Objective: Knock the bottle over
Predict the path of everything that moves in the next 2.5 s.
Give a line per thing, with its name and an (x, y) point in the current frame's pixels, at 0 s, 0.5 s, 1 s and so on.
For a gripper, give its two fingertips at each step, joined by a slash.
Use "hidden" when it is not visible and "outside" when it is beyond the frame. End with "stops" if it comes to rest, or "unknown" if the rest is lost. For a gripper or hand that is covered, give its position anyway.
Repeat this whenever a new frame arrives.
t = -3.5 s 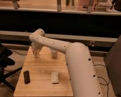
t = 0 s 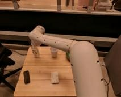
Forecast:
small plastic bottle with white cap: (35, 51) (32, 51) (30, 51) hidden hidden hidden
robot's right gripper: (38, 47)/(37, 48) (34, 45)/(33, 45) (33, 46)/(33, 46) (34, 46)/(33, 46) (33, 46)/(33, 47) (33, 47)/(33, 47)

